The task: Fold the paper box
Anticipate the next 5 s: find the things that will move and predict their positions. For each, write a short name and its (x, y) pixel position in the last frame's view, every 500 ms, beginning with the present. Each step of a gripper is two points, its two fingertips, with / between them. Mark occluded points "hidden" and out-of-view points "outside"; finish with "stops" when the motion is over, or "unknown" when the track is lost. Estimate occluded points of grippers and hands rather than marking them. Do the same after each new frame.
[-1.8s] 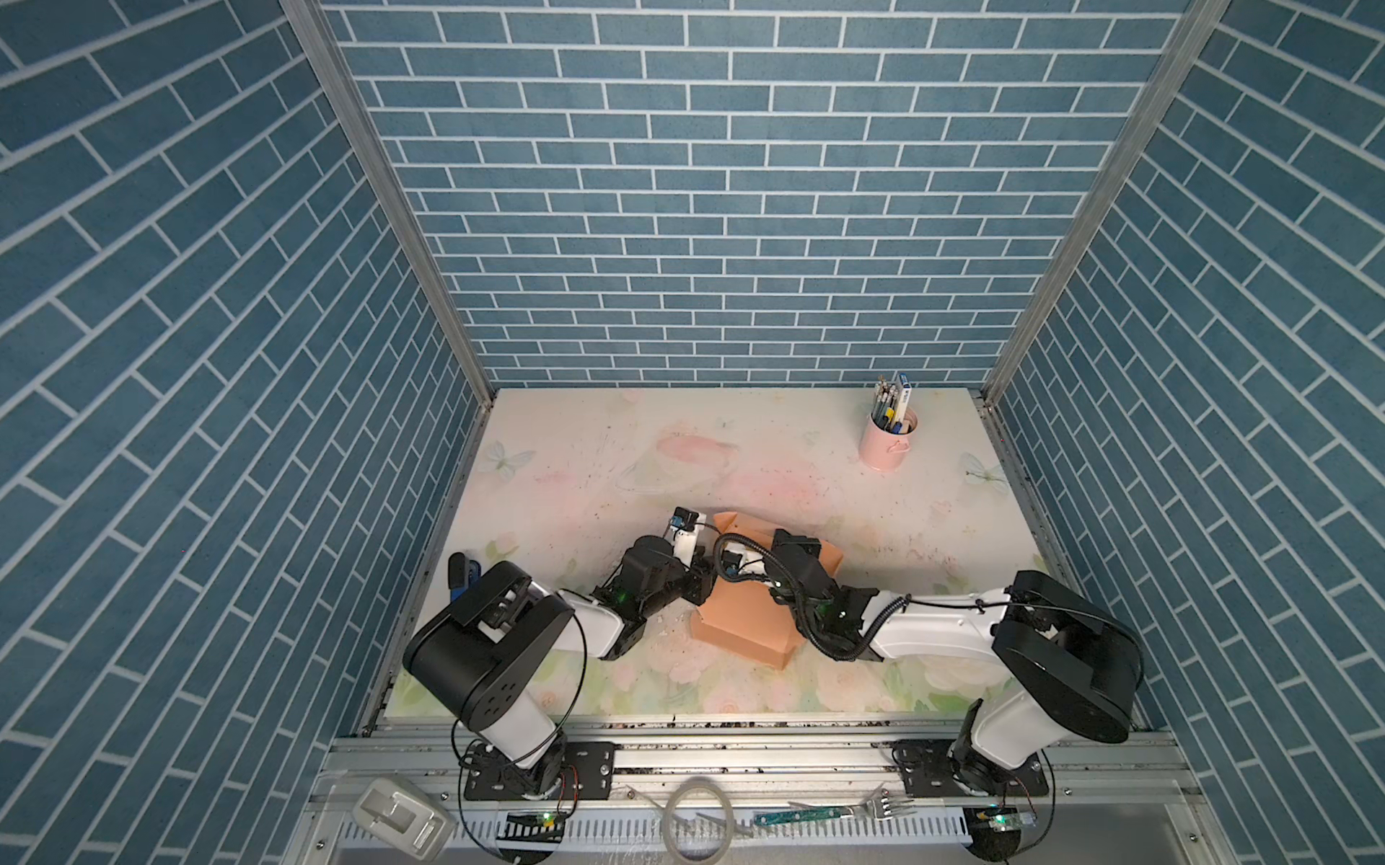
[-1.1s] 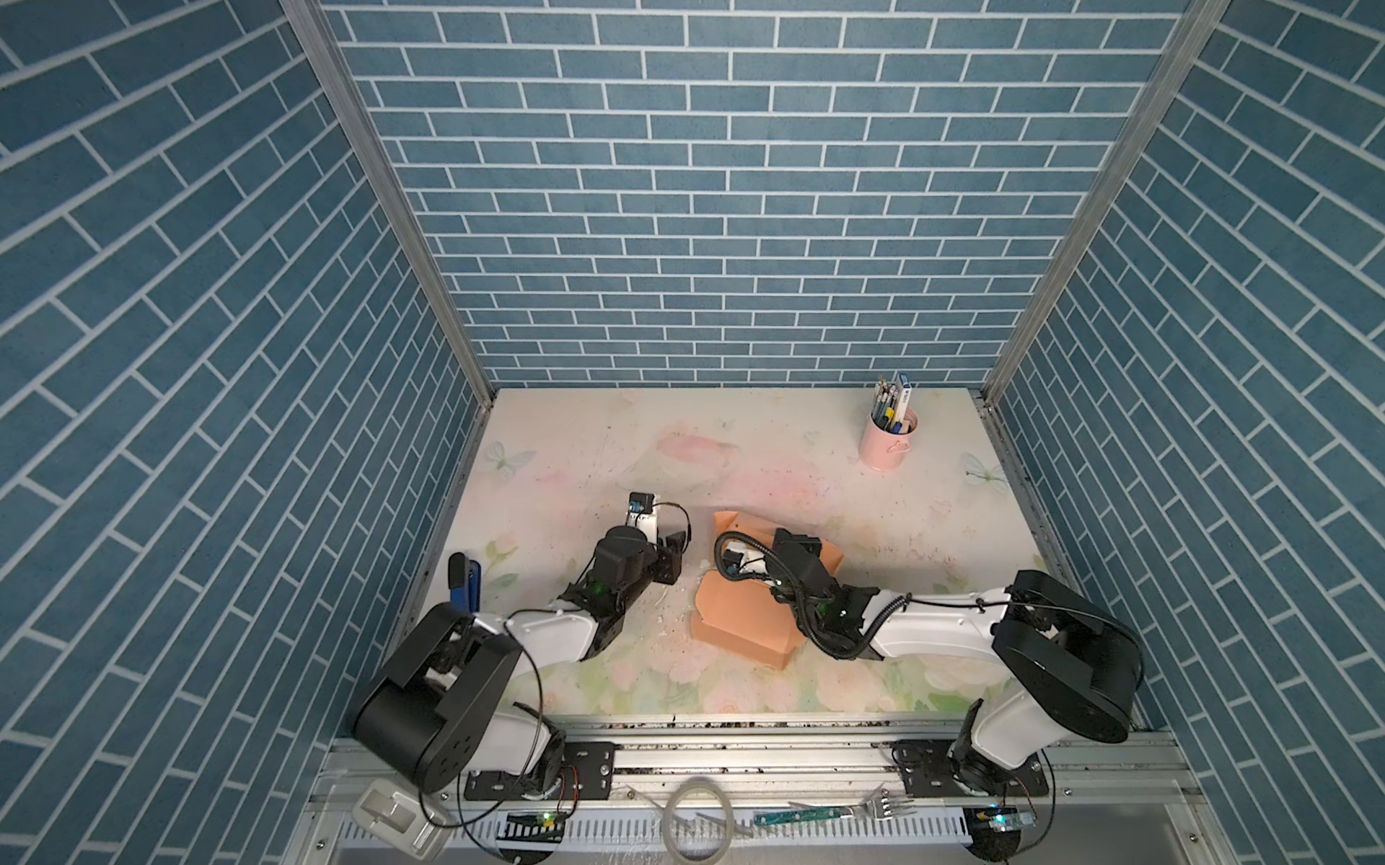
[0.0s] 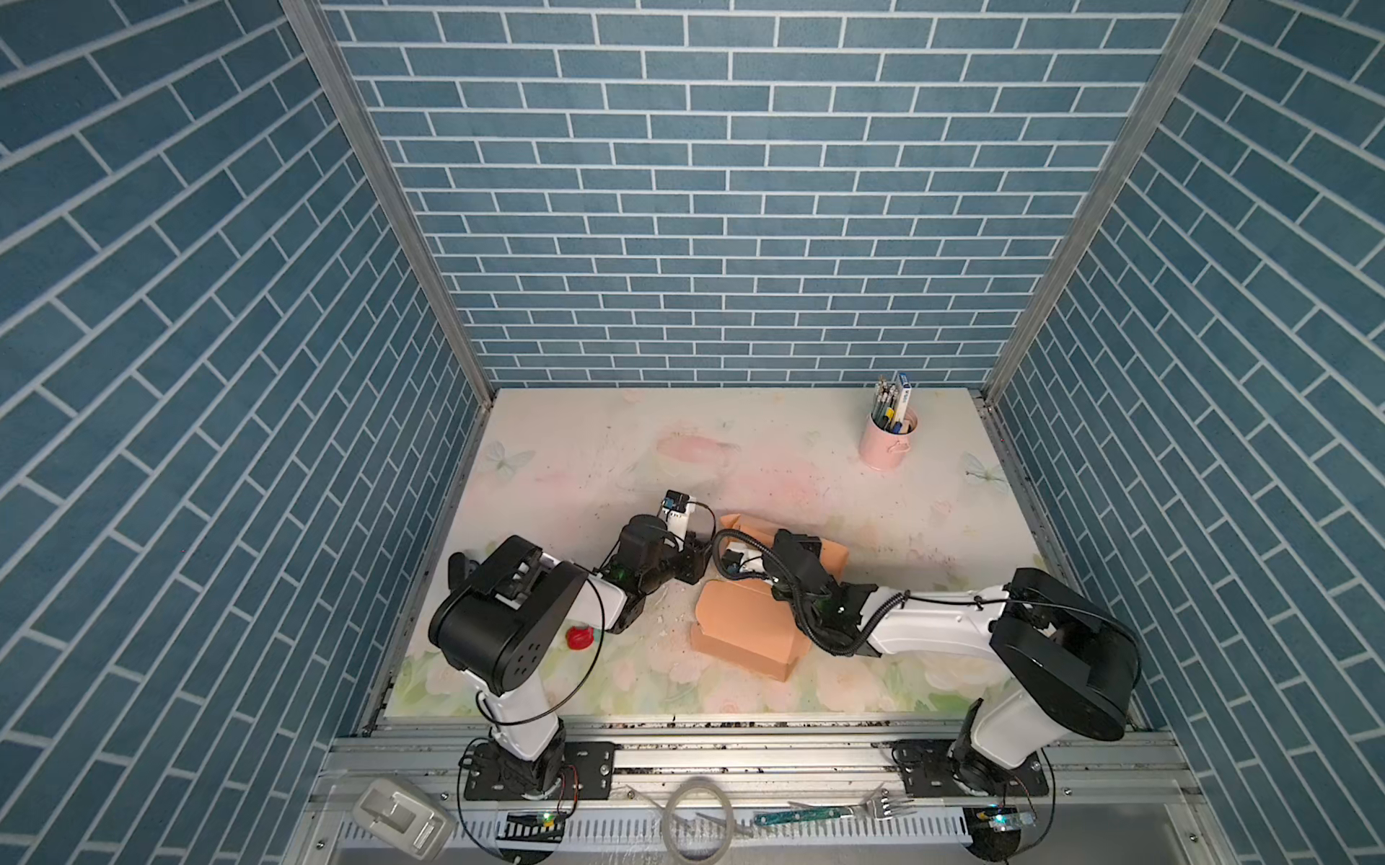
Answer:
robot's left gripper: (697, 536)/(716, 543) (704, 544)/(723, 551) (706, 546)/(725, 554) (712, 546)/(732, 556) (720, 544)/(740, 554) (723, 538)/(743, 548) (715, 536)/(736, 546) (716, 536)/(742, 550) (721, 523)/(749, 539) (724, 521)/(739, 529) (716, 525)/(734, 533)

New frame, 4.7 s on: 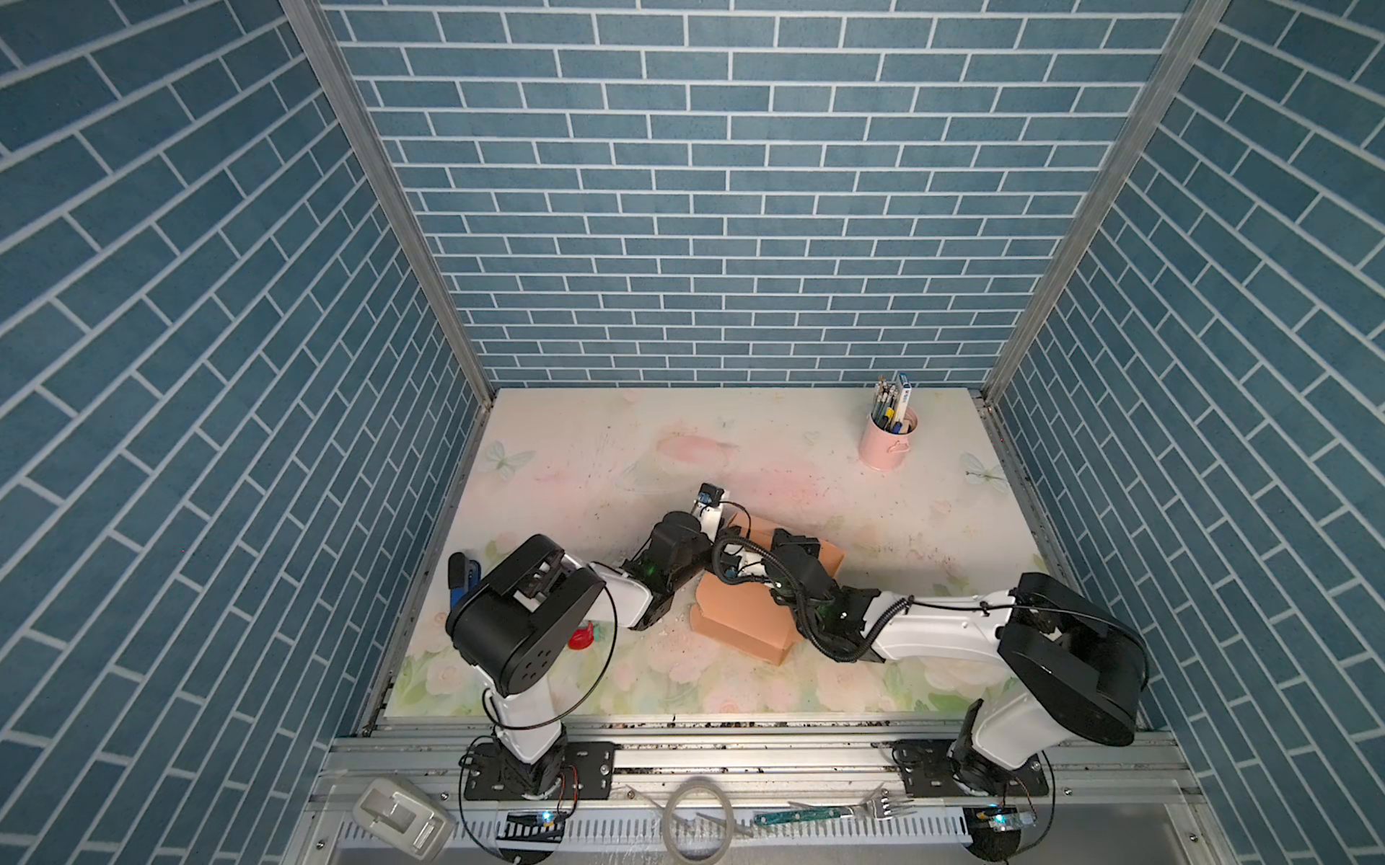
orange paper box: (766, 588) (764, 590) (757, 590) (742, 588) (727, 581) (714, 577) (706, 571) stops
robot's left gripper: (724, 521)/(738, 528) (711, 532)/(731, 541) (717, 535)/(726, 539) (712, 536)/(713, 537) (688, 530)/(690, 530) (668, 532)/(670, 532) (656, 528)/(658, 528) (651, 538)/(653, 538) stops
robot's right gripper: (779, 533)/(779, 531) (776, 533)/(776, 532) (775, 534)/(775, 533) (774, 535)/(775, 529) (775, 523)/(787, 506) (807, 536)/(831, 522) (791, 552)/(813, 540) (761, 535)/(780, 525) (733, 542)/(750, 531) (723, 541)/(738, 530) (725, 536)/(735, 528)

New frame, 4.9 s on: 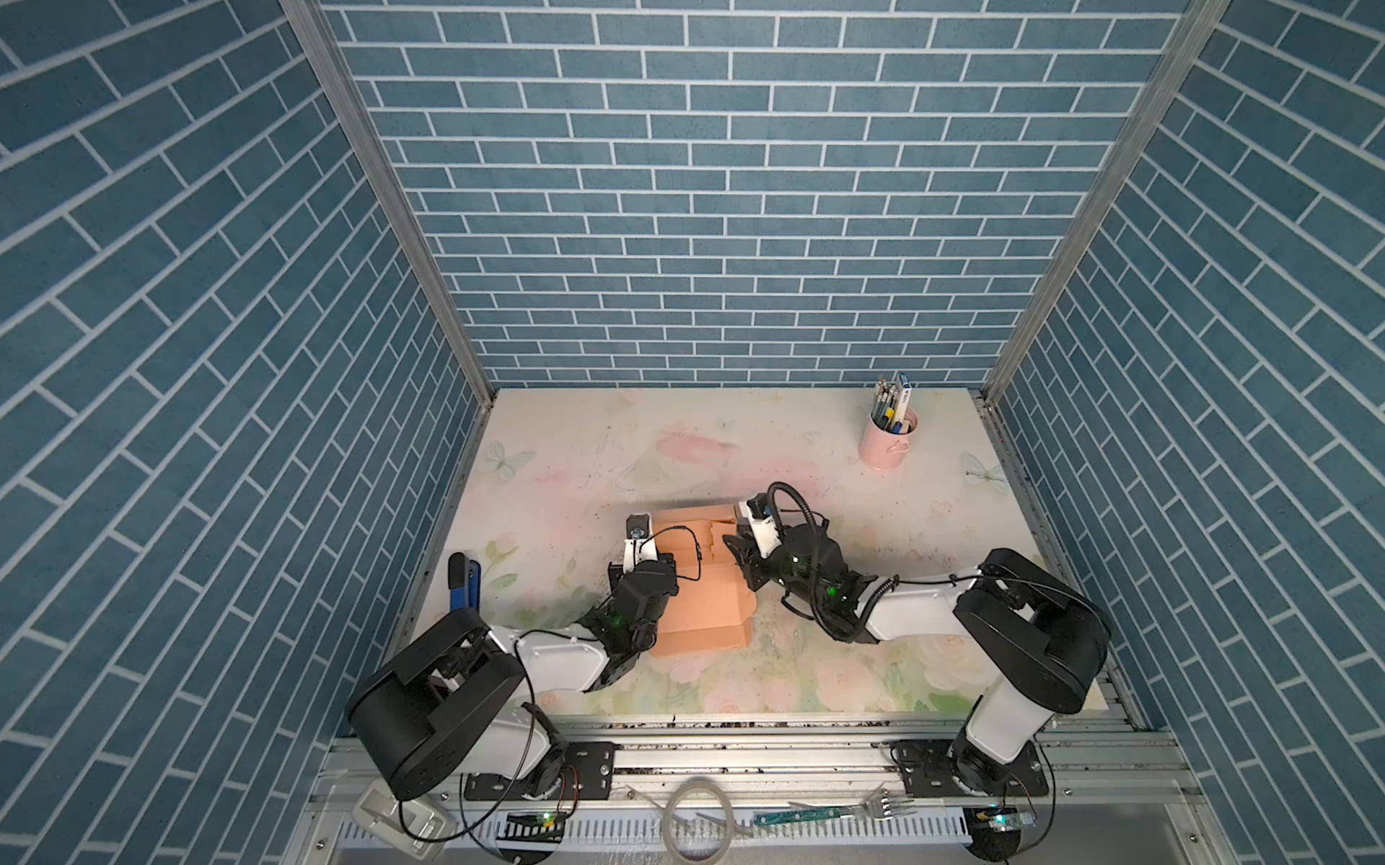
robot's right gripper: (724, 538)/(735, 530) (730, 526)/(735, 523) (732, 512)/(733, 511) (730, 502)/(731, 502) (736, 514)/(741, 512) (729, 535)/(754, 523) (746, 543)/(769, 533) (739, 542)/(759, 534) (730, 526)/(745, 521) (736, 521)/(741, 520) (742, 526)/(743, 526)

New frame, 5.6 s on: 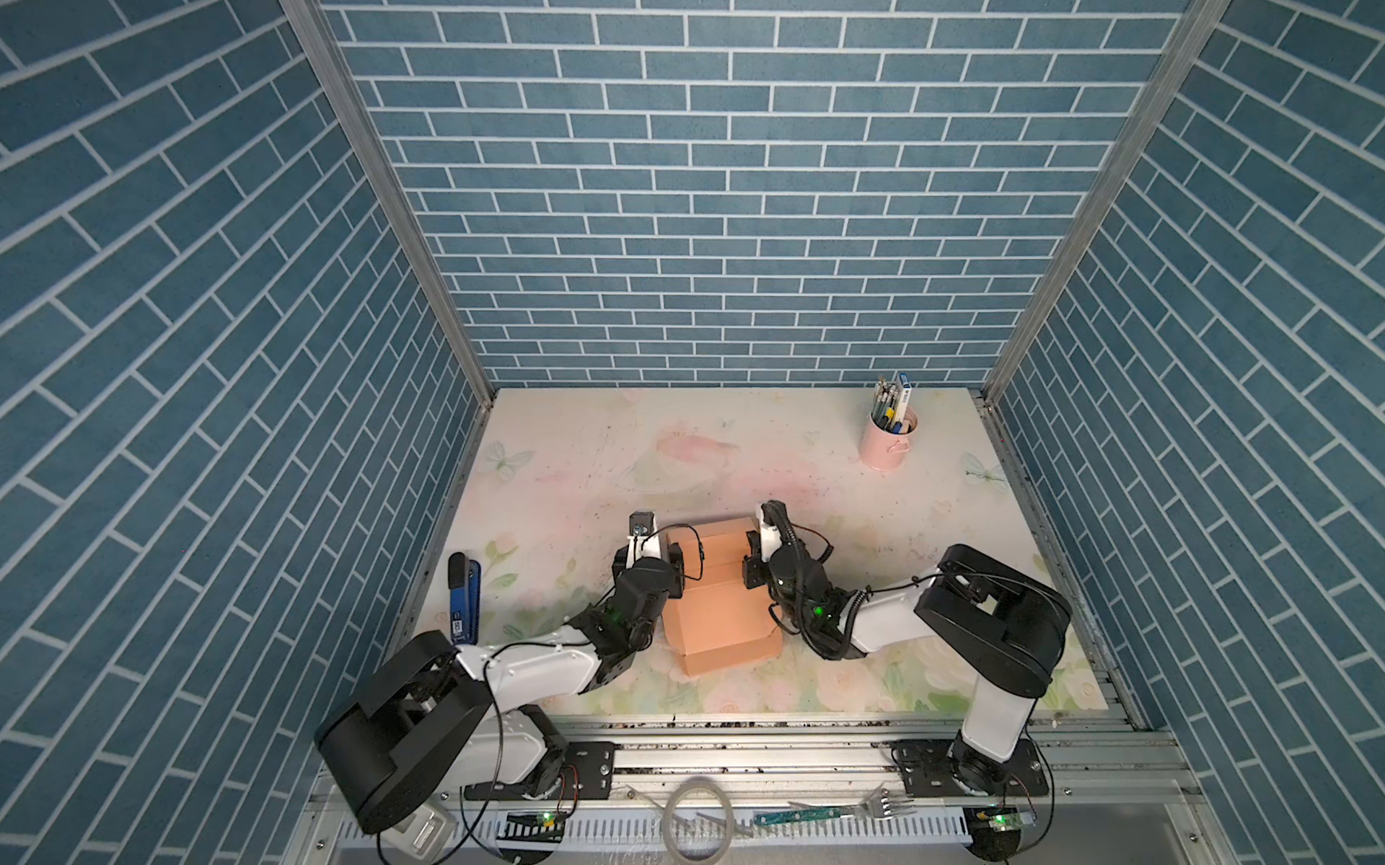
robot's left gripper: (644, 541)/(676, 542) (638, 550)/(670, 552) (661, 575)/(681, 579) (675, 567)/(687, 570) (678, 561)/(688, 563) (676, 552)/(682, 553) (672, 543)/(674, 544) (665, 540)/(683, 542) (659, 536)/(692, 541) (660, 555)/(690, 561) (664, 564)/(684, 568)

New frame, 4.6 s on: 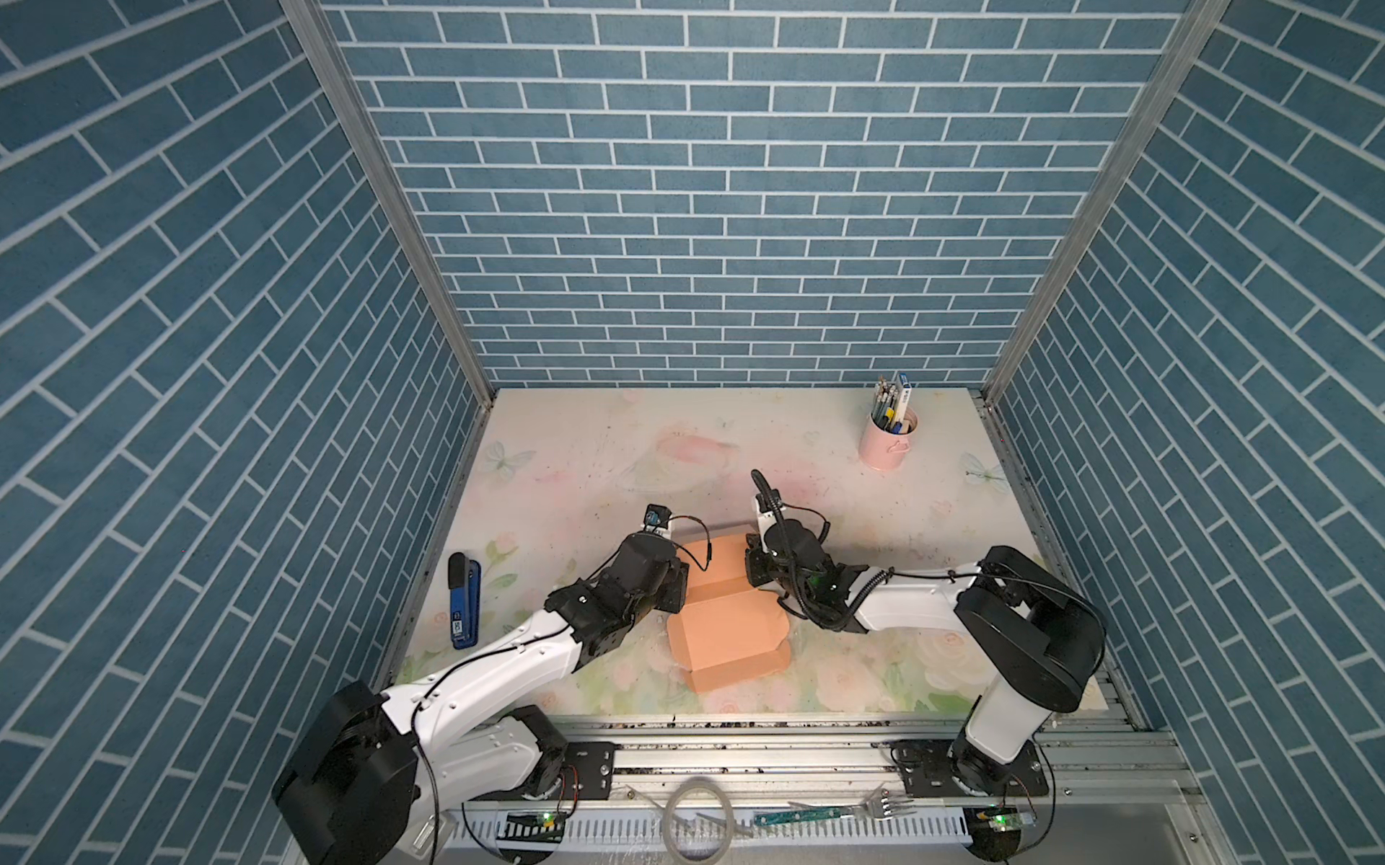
robot's left gripper: (660, 562)/(687, 568) (664, 562)/(681, 565) (667, 549)/(672, 550) (668, 544)/(670, 544) (666, 538)/(668, 539) (660, 538)/(690, 542) (665, 562)/(686, 566) (656, 559)/(672, 561) stops

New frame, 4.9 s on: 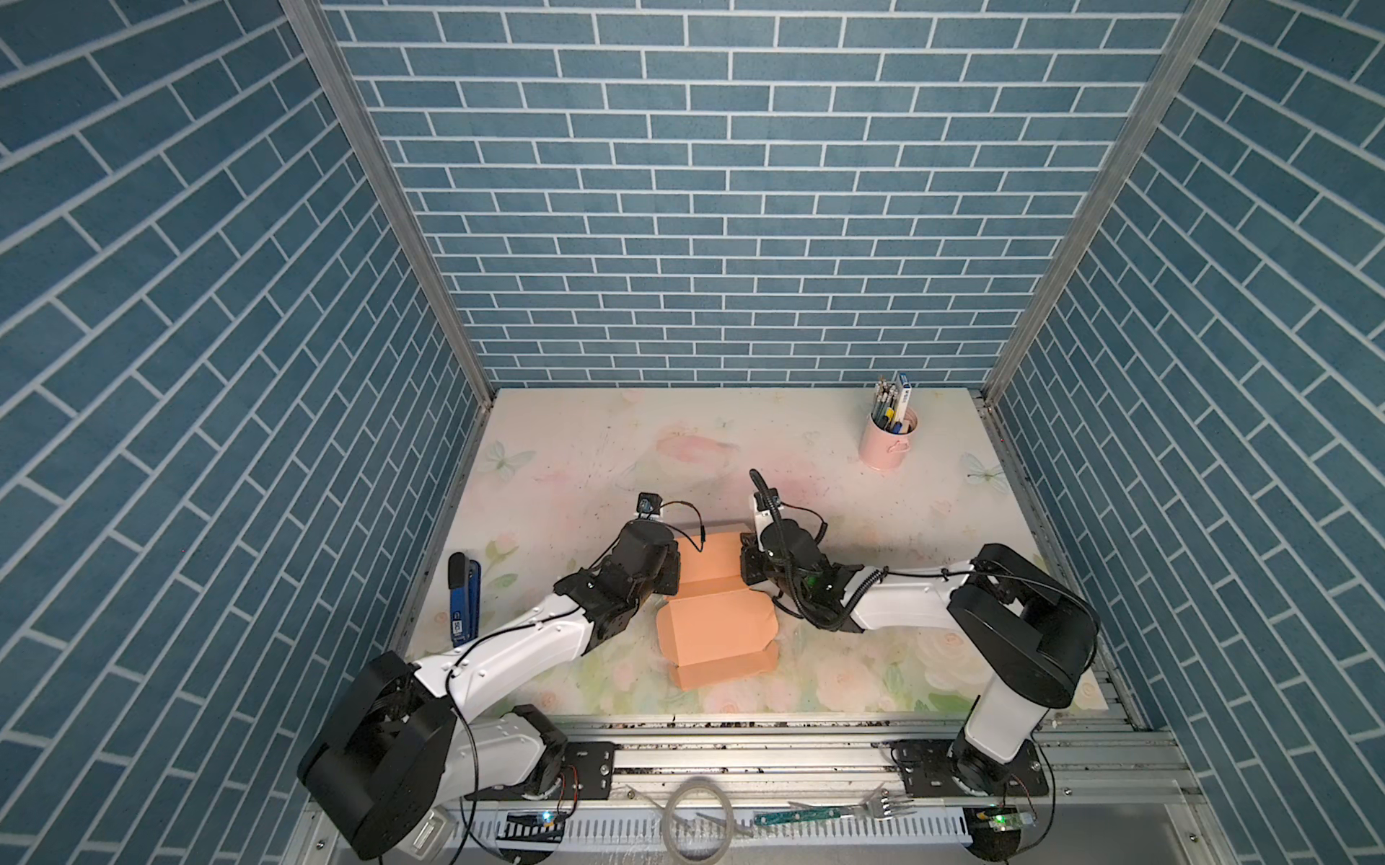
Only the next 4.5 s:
orange paper box: (716, 605) (711, 600) (704, 595) (697, 593) (700, 594) (723, 591) (747, 591) (757, 588) (759, 581) (768, 574)
robot's left gripper: (657, 549)/(670, 551) (661, 541)/(663, 541) (660, 533)/(662, 533) (653, 528)/(655, 528) (649, 528)/(661, 529) (649, 534)/(685, 538) (660, 531)/(696, 537) (662, 544)/(698, 550) (669, 546)/(704, 554) (689, 542)/(714, 551)
robot's right gripper: (742, 537)/(744, 536) (743, 536)/(744, 536) (742, 535)/(744, 535) (734, 532)/(736, 532) (735, 531)/(737, 531) (756, 531)/(758, 531) (760, 527)/(762, 527) (758, 537)/(760, 536) (743, 519)/(756, 511) (740, 507)/(753, 501)

